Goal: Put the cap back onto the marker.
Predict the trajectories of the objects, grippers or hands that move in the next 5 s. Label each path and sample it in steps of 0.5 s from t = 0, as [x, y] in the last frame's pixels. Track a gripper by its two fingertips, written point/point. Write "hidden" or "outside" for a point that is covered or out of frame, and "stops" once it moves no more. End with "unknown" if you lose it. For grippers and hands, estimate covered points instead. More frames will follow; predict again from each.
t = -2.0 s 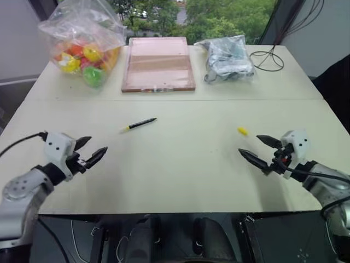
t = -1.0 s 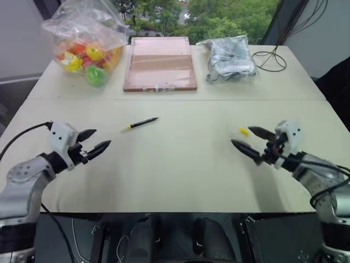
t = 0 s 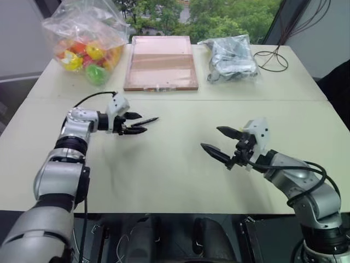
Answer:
black marker: [140, 124] [140, 124] [141, 124] [143, 123] [147, 121] [157, 139] [160, 147] [159, 147] [159, 146] [148, 131] [159, 136]
yellow marker cap: [244, 132] [244, 132] [244, 132] [244, 132] [244, 132] [244, 132] [244, 132] [245, 132] [245, 132] [234, 128] [214, 133]
left gripper: [142, 117]/[148, 129] [144, 117]/[151, 129] [147, 117]/[153, 127] [153, 118]/[154, 121] [157, 117]/[158, 120] [167, 135]/[167, 138] [170, 144]/[171, 147] [170, 143]/[170, 146] [170, 142]/[170, 145] [160, 128]/[160, 132] [171, 135]/[171, 139]
right gripper: [216, 128]/[200, 144] [217, 126]/[201, 141] [219, 128]/[201, 142] [224, 123]/[205, 138] [244, 111]/[224, 126] [253, 123]/[235, 136] [252, 128]/[237, 139] [248, 129]/[237, 137] [247, 131]/[243, 134] [235, 127]/[232, 130] [214, 130]/[212, 135]

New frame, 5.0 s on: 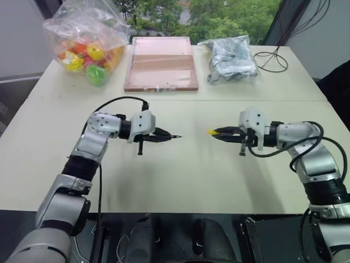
black marker: [159, 136] [170, 137] [171, 139] [171, 139] stops
yellow marker cap: [214, 133] [207, 139] [204, 139] [202, 140] [201, 142] [200, 142] [200, 142] [201, 142] [201, 142] [199, 142] [198, 142]
left gripper: [171, 135]/[171, 139] [182, 134]/[182, 138] [183, 137]/[183, 141] [183, 138]/[183, 142] stops
right gripper: [214, 130]/[212, 135] [208, 136]/[205, 142] [205, 137]/[203, 142] [203, 138]/[201, 143] [202, 140]/[200, 144] [201, 140]/[199, 146] [201, 140]/[200, 146] [202, 140]/[200, 145] [201, 140]/[200, 146] [200, 140]/[199, 145] [198, 140]/[197, 146]

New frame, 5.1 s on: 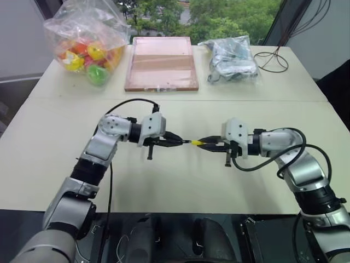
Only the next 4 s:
black marker: [171, 141] [172, 145] [171, 146] [171, 145] [171, 144] [170, 142] [150, 134] [122, 130] [120, 139]
yellow marker cap: [197, 142] [194, 146] [193, 148] [193, 146] [192, 145] [191, 143] [168, 129] [132, 115] [127, 123]
left gripper: [183, 140]/[183, 144] [183, 144]/[183, 148] [183, 145]/[182, 149] [182, 144]/[182, 148] [182, 143]/[182, 147] [181, 141]/[181, 145] [160, 131]/[160, 134] [123, 119]/[129, 121] [114, 124]/[126, 126]
right gripper: [198, 140]/[196, 146] [195, 144]/[194, 149] [193, 145]/[192, 150] [193, 143]/[192, 149] [192, 142]/[191, 148] [196, 135]/[194, 145] [220, 109]/[211, 130] [245, 102]/[227, 115] [246, 101]/[226, 111]

